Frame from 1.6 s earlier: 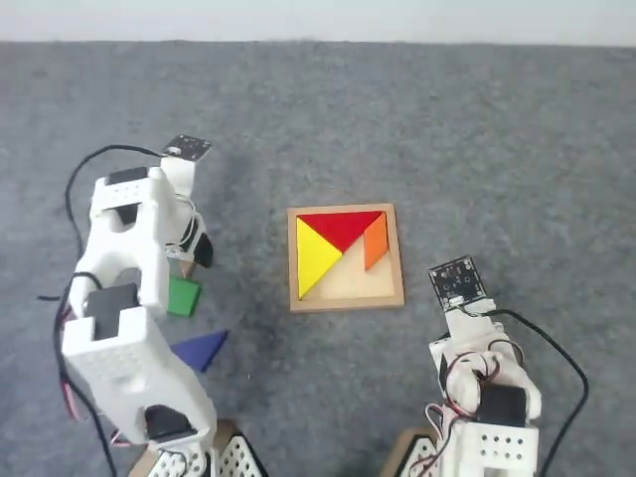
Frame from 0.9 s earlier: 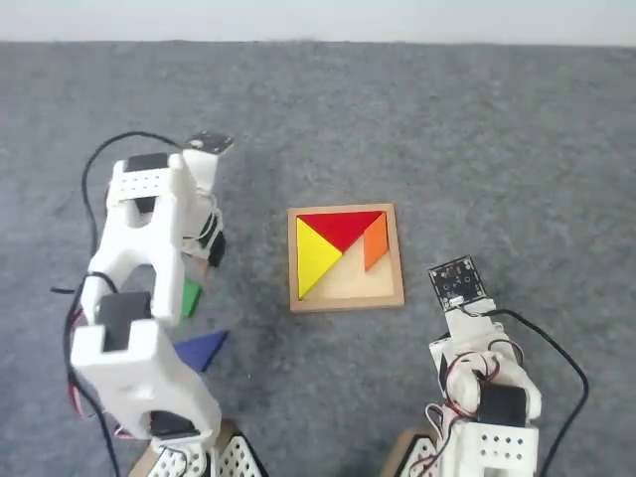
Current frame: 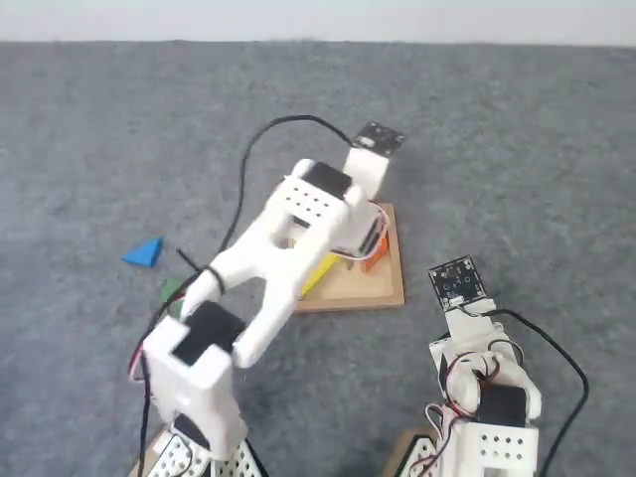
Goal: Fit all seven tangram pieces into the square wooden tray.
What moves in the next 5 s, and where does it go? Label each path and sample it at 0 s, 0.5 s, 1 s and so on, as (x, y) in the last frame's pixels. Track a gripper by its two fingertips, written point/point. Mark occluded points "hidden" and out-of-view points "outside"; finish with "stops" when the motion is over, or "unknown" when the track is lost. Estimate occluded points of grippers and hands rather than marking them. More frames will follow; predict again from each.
small tan triangle: (349, 254) (352, 253) (355, 252) (357, 252) (358, 253) hidden hidden hidden (360, 247) stops
left gripper: (341, 248)/(360, 257) (343, 248)/(362, 256) (345, 247)/(365, 255) (346, 246)/(367, 254) (315, 265)/(333, 275) (322, 267)/(338, 278) (340, 264)/(355, 276) (345, 263)/(360, 274) (230, 273)/(249, 282) (167, 303)/(193, 317) (160, 303)/(190, 321)

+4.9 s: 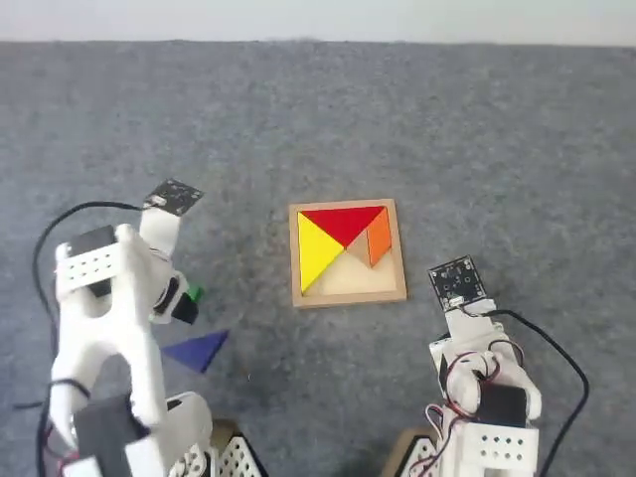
green square: (179, 296) (177, 293) (176, 291) (174, 289) (173, 288) (172, 288) (176, 284) stops
left gripper: (160, 304)/(191, 323) (160, 297)/(186, 313) (161, 290)/(182, 302) (159, 285)/(180, 296) (154, 281)/(182, 296) (157, 279)/(186, 299) (164, 274)/(191, 295) (186, 276)/(209, 295) (174, 277)/(195, 292) (126, 273)/(149, 279) (124, 270)/(154, 277)

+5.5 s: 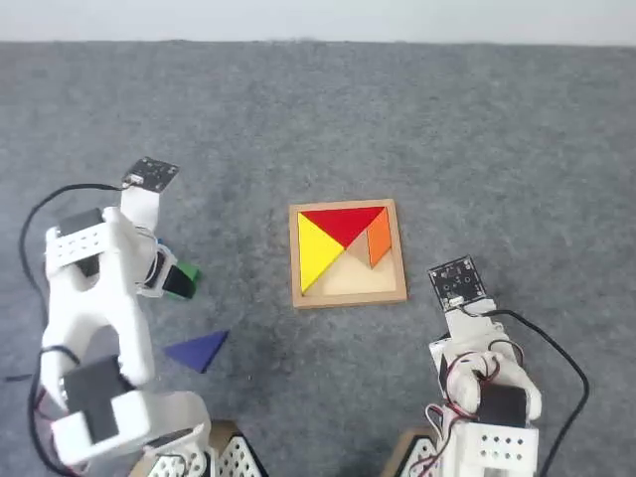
green square: (177, 280) (181, 284) (184, 288) (193, 290) (206, 291) (219, 293) (224, 293) (228, 294) (231, 294) hidden (349, 274)
left gripper: (142, 278)/(192, 296) (156, 276)/(198, 294) (170, 273)/(205, 292) (181, 275)/(213, 297) (191, 281)/(222, 307) (200, 286)/(232, 316) (207, 286)/(236, 316) (213, 284)/(239, 314) (232, 279)/(255, 307) (304, 260)/(329, 283) (339, 264)/(363, 291)

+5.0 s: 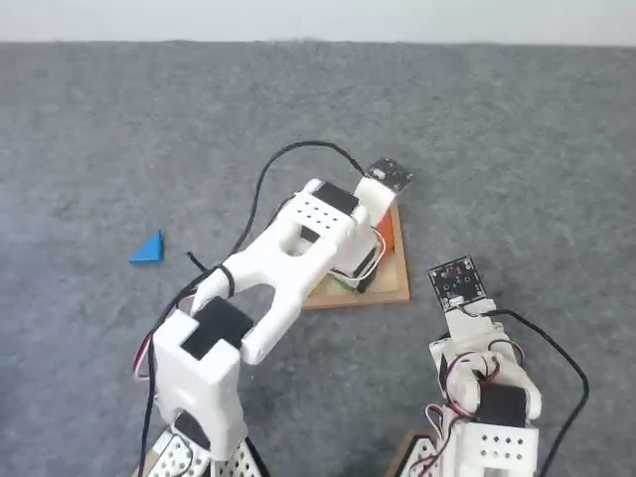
left gripper: (339, 264)/(363, 291) (339, 264)/(364, 292) (328, 253)/(359, 277) (309, 242)/(350, 262) (271, 235)/(329, 249) (257, 231)/(315, 244) (194, 259)/(249, 279) (153, 272)/(204, 291) (146, 257)/(195, 269) (139, 242)/(186, 246) (132, 242)/(173, 253)

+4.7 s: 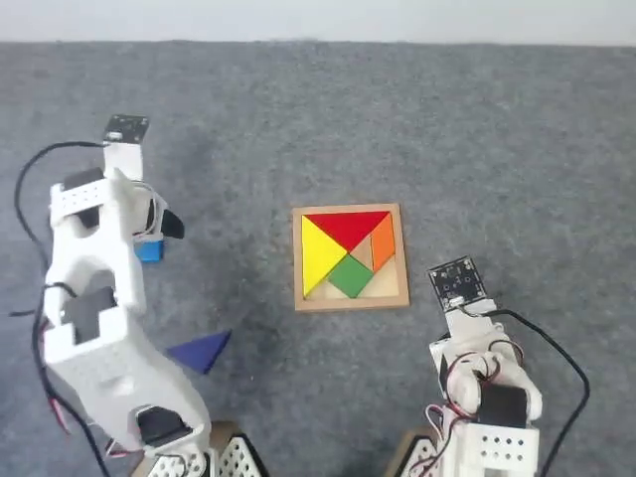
small light blue triangle: (149, 250) (146, 258) (144, 265) (151, 262) (212, 249) (185, 259) (176, 261) hidden hidden hidden (325, 288)
left gripper: (136, 236)/(183, 236) (130, 246)/(167, 264) (133, 254)/(160, 280) (144, 255)/(162, 274) (203, 243)/(218, 261) (177, 255)/(206, 273) (169, 259)/(195, 273) (209, 256)/(226, 270) (273, 252)/(284, 269) (318, 281)/(315, 303) (319, 281)/(314, 304)

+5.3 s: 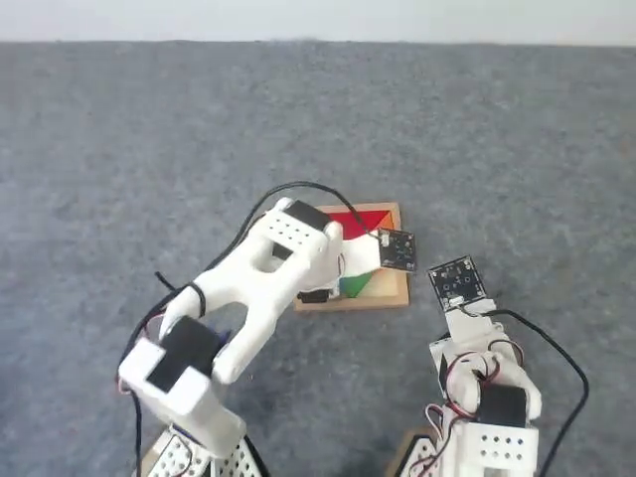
left gripper: (322, 280)/(316, 302) (327, 284)/(321, 306) (329, 286)/(322, 309) (327, 287)/(319, 313) (324, 283)/(320, 309) (322, 276)/(326, 298) (320, 269)/(331, 287) (309, 286)/(321, 305) (238, 315)/(254, 335) (182, 338)/(203, 363) (183, 341)/(214, 376)

